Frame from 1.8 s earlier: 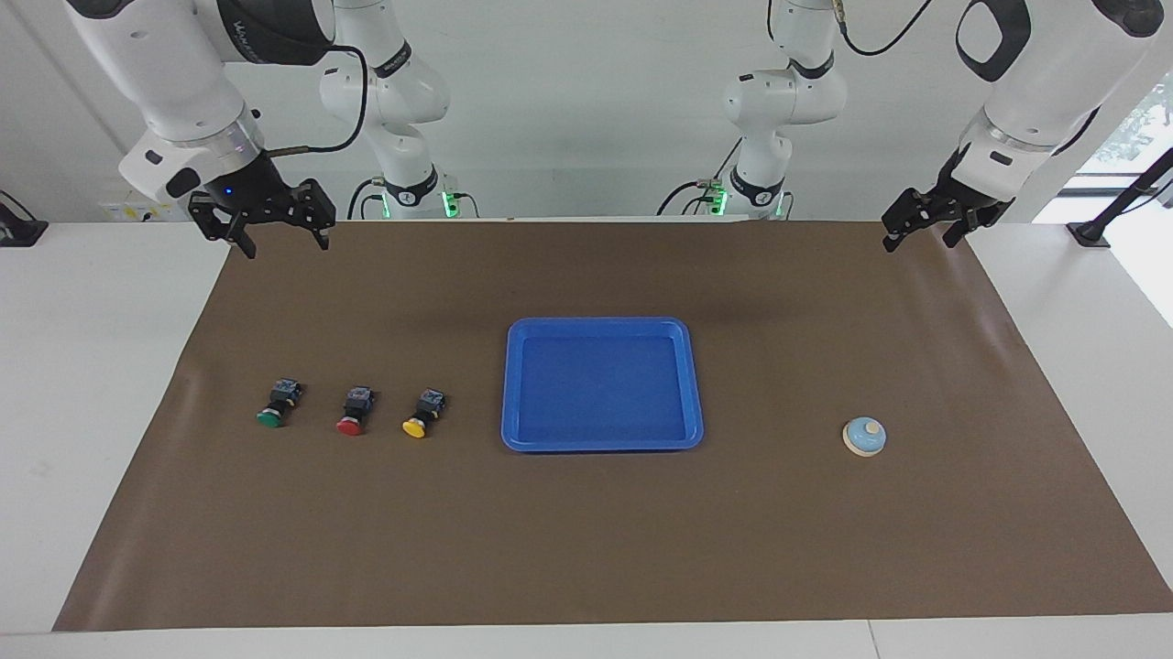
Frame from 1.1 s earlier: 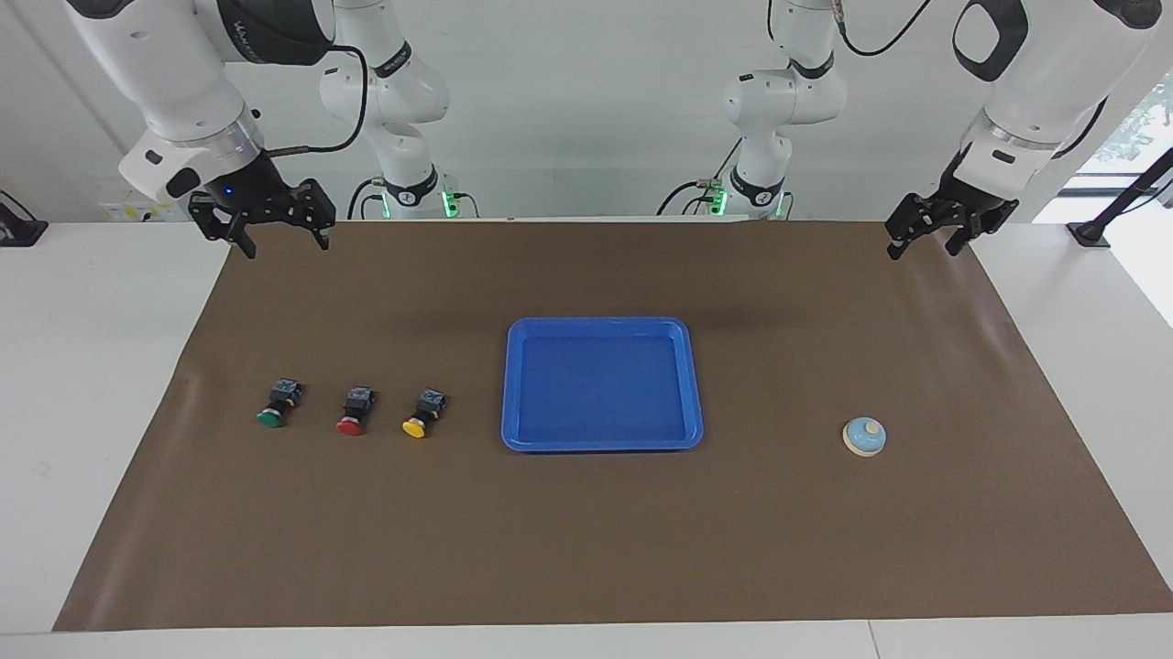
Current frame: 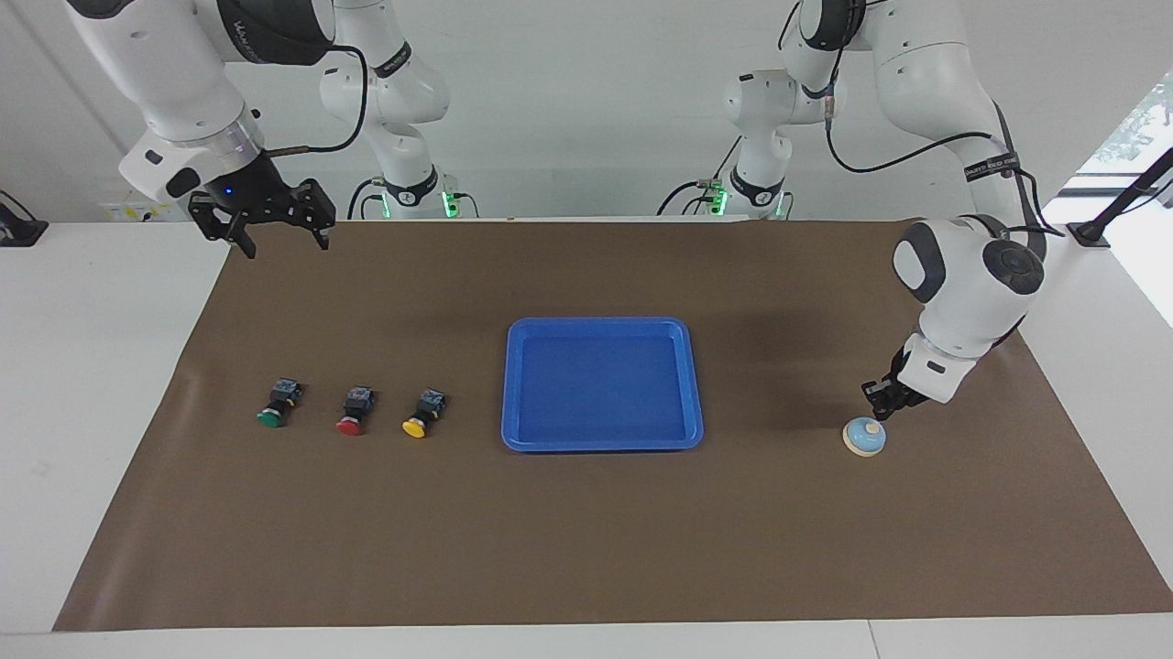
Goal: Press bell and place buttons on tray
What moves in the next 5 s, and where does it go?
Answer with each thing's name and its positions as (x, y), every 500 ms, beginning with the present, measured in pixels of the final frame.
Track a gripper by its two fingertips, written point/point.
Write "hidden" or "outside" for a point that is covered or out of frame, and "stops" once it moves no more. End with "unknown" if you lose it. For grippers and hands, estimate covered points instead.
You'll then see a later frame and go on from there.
robot's left gripper: (887, 415)/(887, 415) (887, 426)/(888, 426) (888, 434)/(888, 433) (912, 364)/(919, 363) (904, 263)/(957, 257) (897, 251)/(953, 245) stops
robot's right gripper: (253, 251)/(321, 244) (253, 251)/(321, 244) (253, 251)/(321, 244) (253, 251)/(321, 244) (254, 251)/(322, 243) (256, 251)/(324, 243) (283, 264)/(349, 261) (362, 326)/(421, 331) (394, 382)/(445, 389) (401, 403)/(449, 410) (407, 413)/(450, 419)

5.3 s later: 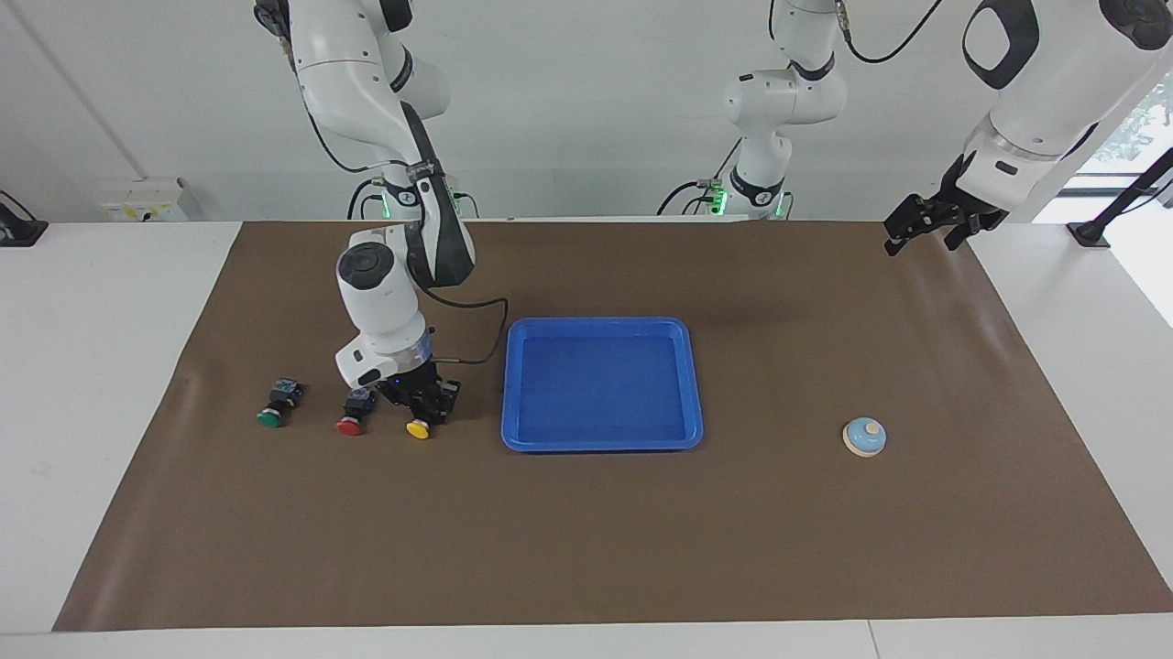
yellow push button: (423, 414) (422, 409) (496, 381) (539, 370) (547, 373) stops
robot's right gripper: (419, 417)/(440, 420) (417, 413)/(439, 416) (498, 380)/(521, 379) (537, 375)/(559, 373) (539, 377)/(562, 376) (511, 365)/(562, 368) (386, 373)/(439, 385) (316, 388)/(366, 398) (332, 403)/(379, 413) (346, 408)/(375, 413) (354, 404)/(375, 407)

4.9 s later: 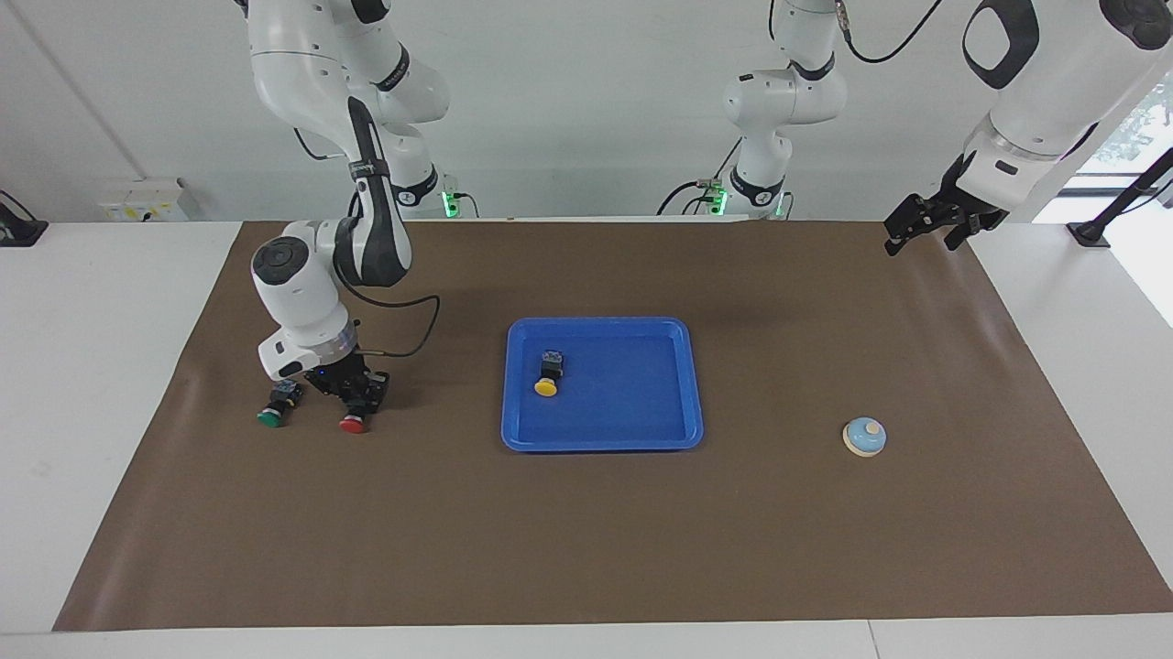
red push button: (357, 408) (386, 399) (511, 382) (596, 382) (597, 391) stops
robot's right gripper: (353, 405)/(373, 408) (403, 387)/(427, 389) (527, 361)/(551, 364) (591, 380)/(613, 382) (587, 391)/(608, 393) (576, 380)/(617, 387) (525, 360)/(578, 375) (359, 361)/(416, 375) (259, 379)/(314, 392) (246, 388)/(296, 399) (250, 390)/(298, 399)

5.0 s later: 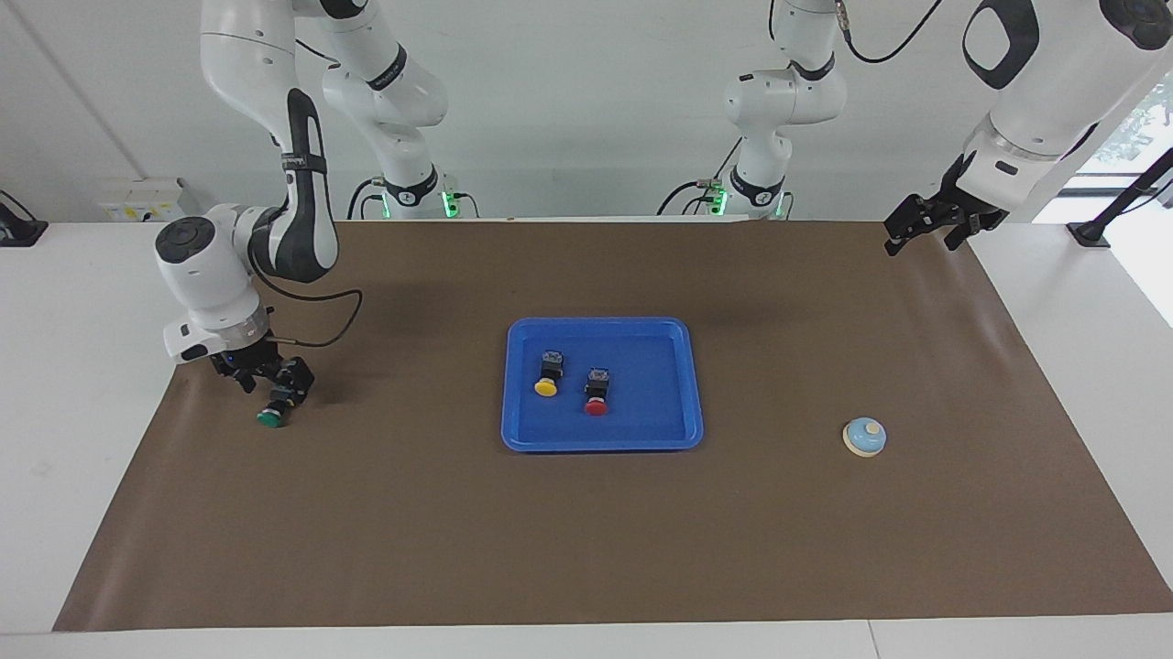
green push button: (279, 403) (278, 403) (274, 403) (306, 401) (428, 378) (547, 352) (628, 357) (650, 374) stops
robot's right gripper: (250, 390)/(298, 399) (252, 389)/(299, 398) (269, 396)/(289, 400) (289, 398)/(311, 400) (427, 366)/(452, 368) (561, 329)/(584, 330) (633, 360)/(655, 362) (640, 369)/(661, 370) (631, 368)/(669, 371) (608, 366)/(659, 372) (501, 365)/(559, 375)

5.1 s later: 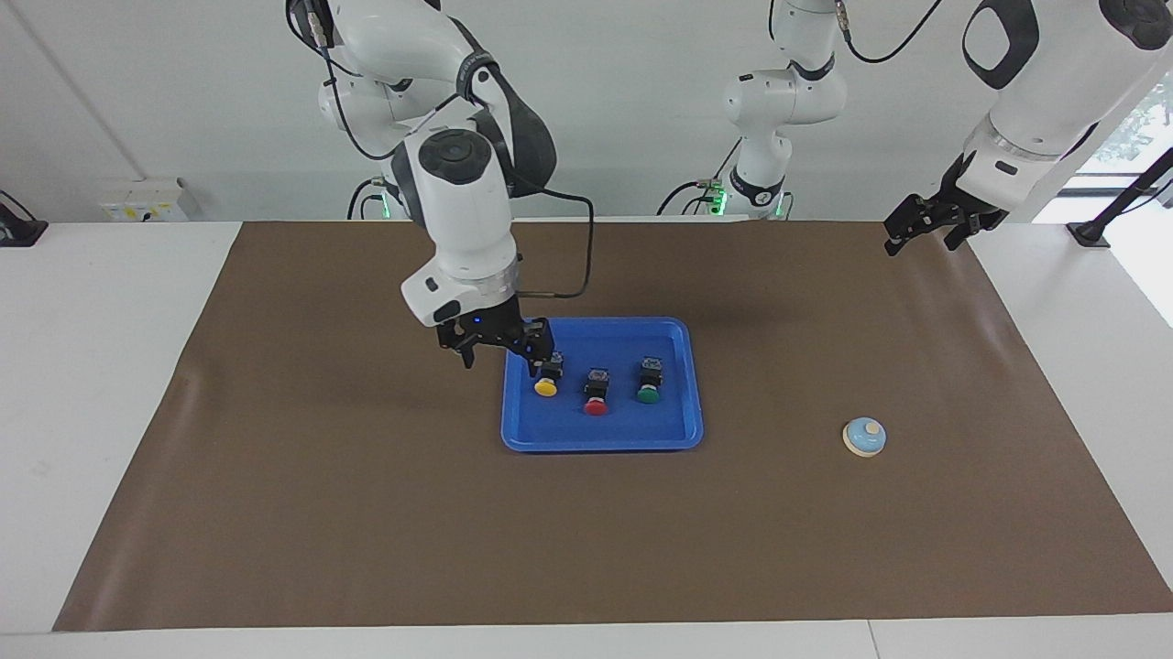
robot's left gripper: (897, 248)/(952, 241) (897, 248)/(952, 241) (897, 248)/(952, 241) (903, 267)/(946, 262) (909, 351)/(910, 351) (890, 415)/(891, 415) (885, 425)/(885, 425) (883, 425)/(884, 425) (912, 353)/(923, 352) (897, 249)/(953, 243) (894, 248)/(950, 243)
robot's right gripper: (469, 363)/(527, 371) (354, 352)/(419, 353) (284, 300)/(352, 298) (268, 258)/(334, 258) stops

